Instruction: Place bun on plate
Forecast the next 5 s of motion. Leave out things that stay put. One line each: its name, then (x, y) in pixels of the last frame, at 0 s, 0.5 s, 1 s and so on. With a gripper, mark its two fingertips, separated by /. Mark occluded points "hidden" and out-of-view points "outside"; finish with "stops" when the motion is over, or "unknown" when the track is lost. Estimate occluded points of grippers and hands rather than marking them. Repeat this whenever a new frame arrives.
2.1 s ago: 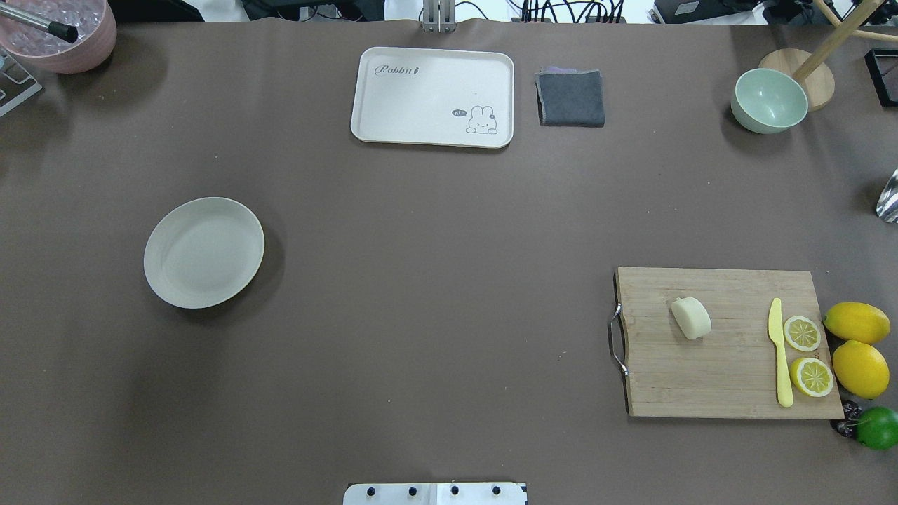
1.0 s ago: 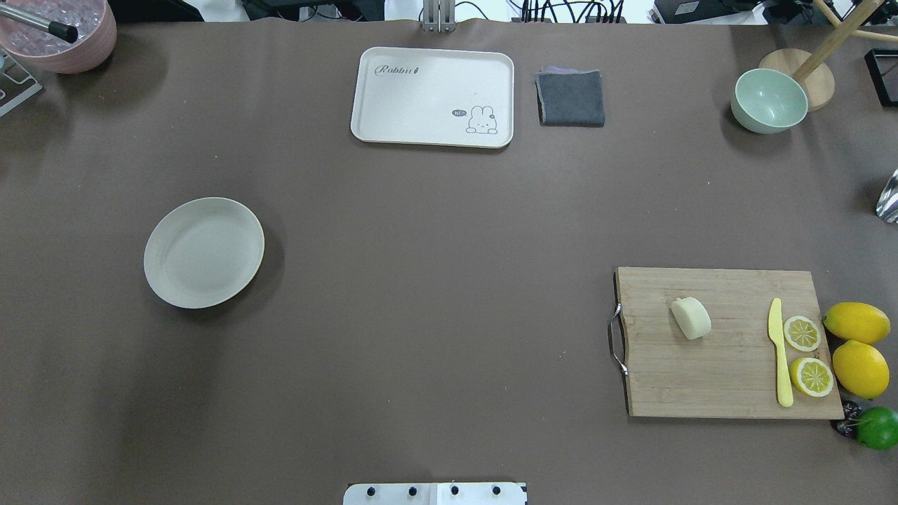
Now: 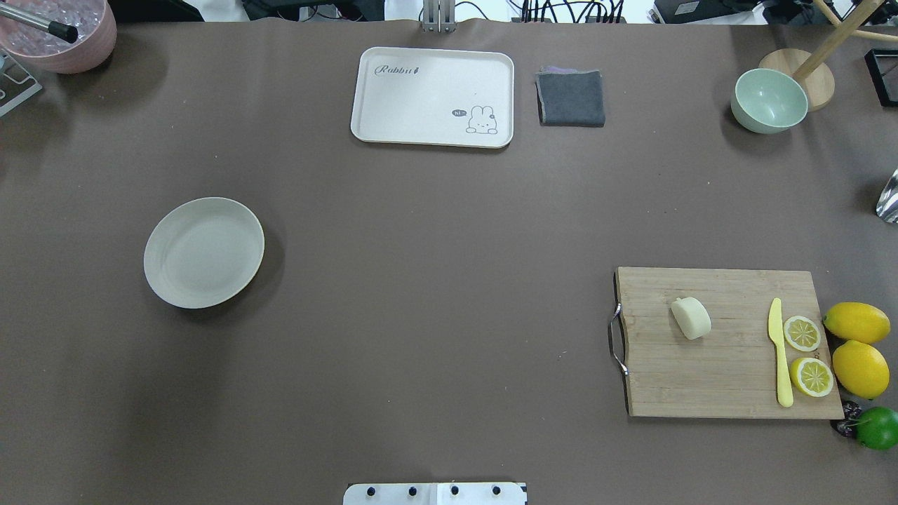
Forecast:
round cream plate: (205, 252) (205, 252) (205, 252) (205, 252) (205, 252) (205, 252) (207, 253) (219, 252) (284, 237) (382, 233) (423, 252)
robot's left gripper: outside outside outside outside (44, 192)/(97, 199) (106, 217)/(152, 224) (137, 235)/(169, 240) (161, 243)/(164, 243) (218, 223)/(221, 223) (330, 237)/(332, 236) (386, 265)/(389, 265)
robot's right gripper: outside outside outside outside outside outside outside outside (896, 215)/outside (790, 211)/(841, 208) (713, 247)/(764, 241)

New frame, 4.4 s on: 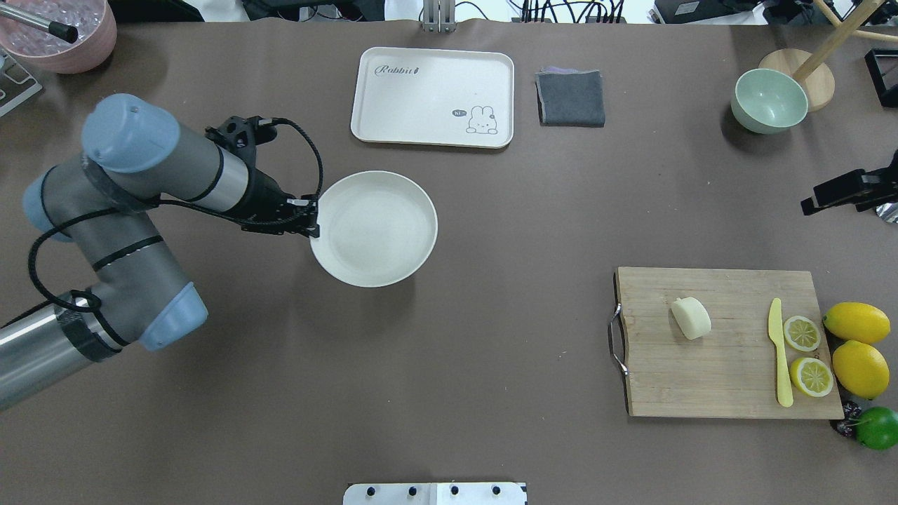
round cream plate: (373, 229) (414, 248) (455, 267) (464, 271) stops
white steamed bun: (690, 317) (690, 317) (690, 317) (679, 310) (664, 301) (650, 292) (563, 269) (484, 257) (477, 266) (474, 278) (474, 278)
robot's left gripper: (310, 231)/(312, 231) (379, 262)/(381, 262) (401, 270)/(403, 270) (403, 271)/(411, 270) (388, 270)/(433, 263) (381, 258)/(426, 249) (301, 241)/(346, 232) (223, 228)/(268, 220) (205, 230)/(251, 221) stops
robot's right gripper: (809, 207)/(860, 203) (726, 236)/(777, 232) (684, 282)/(734, 273) (669, 311)/(715, 299) (674, 322)/(696, 316) (656, 302)/(664, 299) (564, 262)/(569, 261) (480, 254)/(486, 254) (471, 265)/(477, 264) (470, 276)/(475, 276) (462, 280)/(480, 278)

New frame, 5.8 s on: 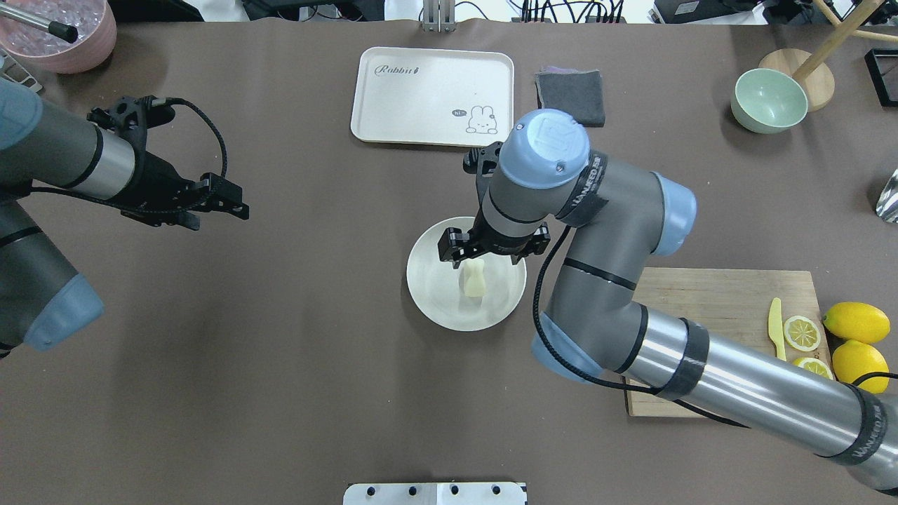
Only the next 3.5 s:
robot's left gripper: (197, 221)/(243, 212) (81, 190)/(127, 189) outside outside outside outside outside outside
robot's right gripper: (457, 263)/(510, 259) (574, 199)/(633, 191) (787, 162)/(842, 145) (896, 182)/outside outside stops

